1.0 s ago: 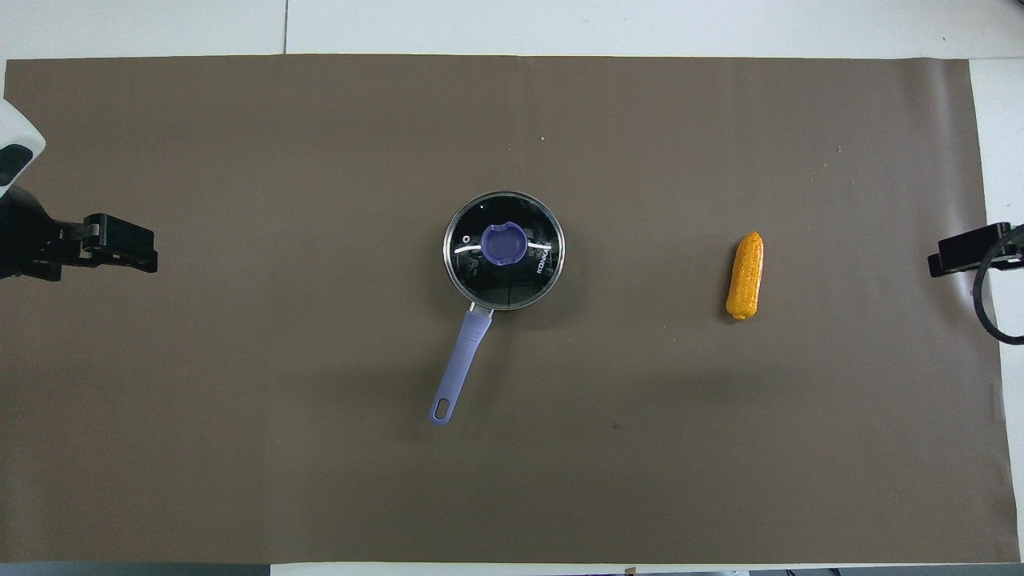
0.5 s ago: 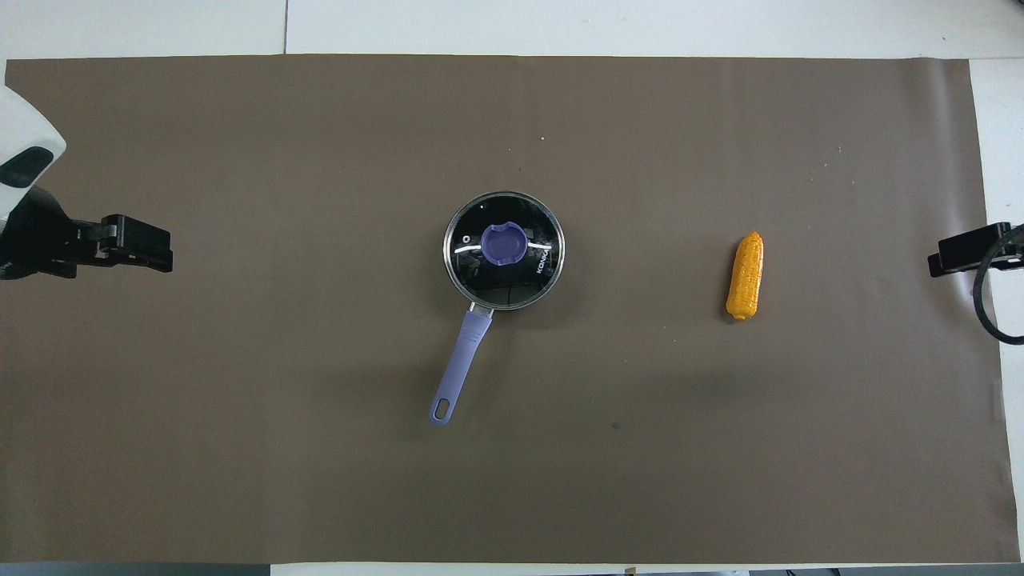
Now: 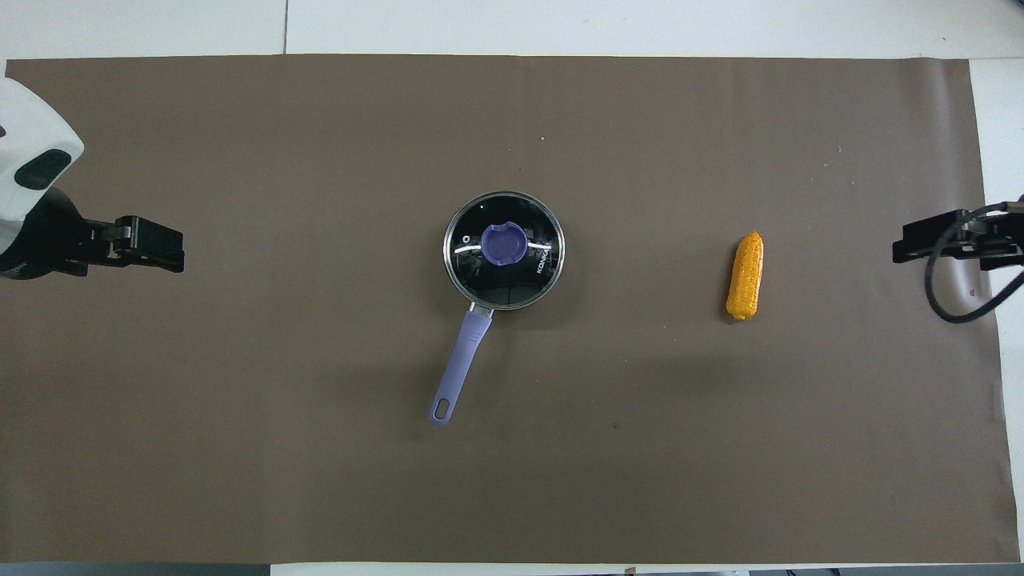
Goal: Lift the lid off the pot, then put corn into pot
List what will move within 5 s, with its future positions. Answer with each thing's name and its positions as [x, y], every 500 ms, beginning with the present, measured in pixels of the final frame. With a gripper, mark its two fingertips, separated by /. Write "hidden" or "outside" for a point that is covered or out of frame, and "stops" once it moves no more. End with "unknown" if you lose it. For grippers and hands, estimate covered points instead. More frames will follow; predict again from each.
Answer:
glass lid with purple knob: [504, 250] [504, 250] [504, 250] [504, 250] [504, 250] [504, 250] [504, 250] [504, 250] [503, 248] [473, 244] [334, 225]
yellow corn cob: [746, 275] [746, 275] [746, 275] [746, 275] [743, 274] [747, 257] [750, 238] [744, 235] [744, 232] [697, 219] [613, 219]
robot's left gripper: [171, 260]/[79, 265] [250, 261]/[163, 264] [457, 245]/[384, 255] [512, 232]/[445, 243] [533, 234]/[469, 243] [536, 238]/[473, 246] [533, 237]/[478, 246] [525, 236]/[481, 244] [525, 235]/[481, 243] [515, 224]/[466, 235] [352, 205]/[299, 211]
robot's right gripper: [914, 252]/[838, 247] [822, 272]/[759, 270] [787, 287]/[729, 286] [769, 293]/[715, 292] [754, 295]/[725, 294] [758, 279]/[733, 279] [765, 256]/[740, 256] [757, 256]/[731, 256] [757, 253]/[731, 254] [730, 242]/[703, 244] [626, 246]/[599, 243]

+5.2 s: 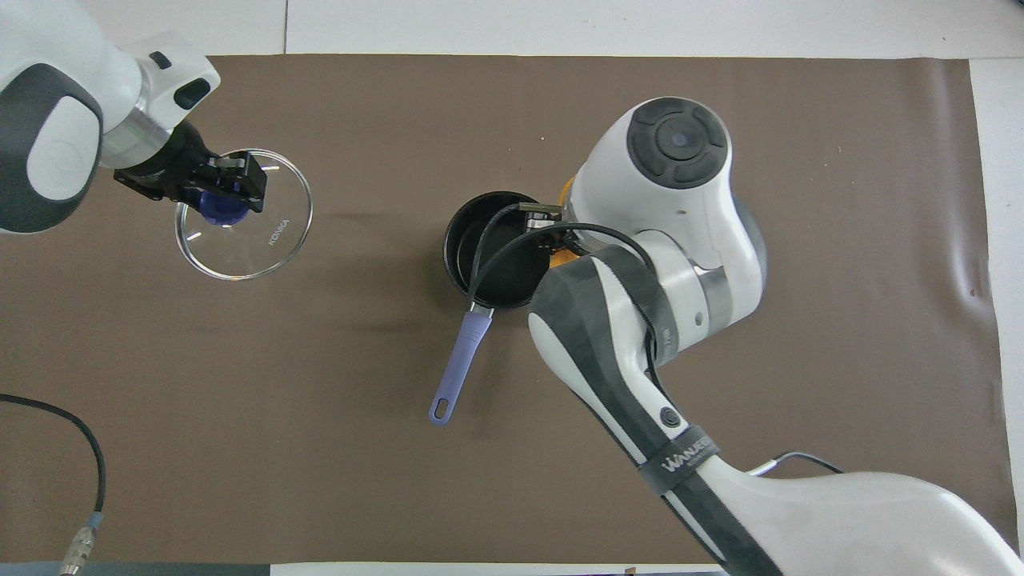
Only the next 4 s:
glass lid with purple knob: [243, 213] [189, 251] [195, 281] [200, 292] stops
yellow corn cob: [568, 224] [502, 238] [488, 250] stops
robot's left gripper: [260, 201]/[209, 202] [190, 244]/[147, 240] [200, 279]/[161, 274] [198, 289]/[156, 284] [182, 265]/[123, 259] [146, 227]/[72, 226] [155, 279]/[73, 281] [123, 273]/[34, 275] [124, 272]/[36, 275]
robot's right gripper: [583, 251]/[557, 248] [518, 265]/[493, 262] [529, 258]/[484, 255] [702, 208]/[626, 208] [951, 233]/[858, 235] [1021, 249]/[927, 255] outside/[966, 263] outside/[971, 257] outside/[956, 257]

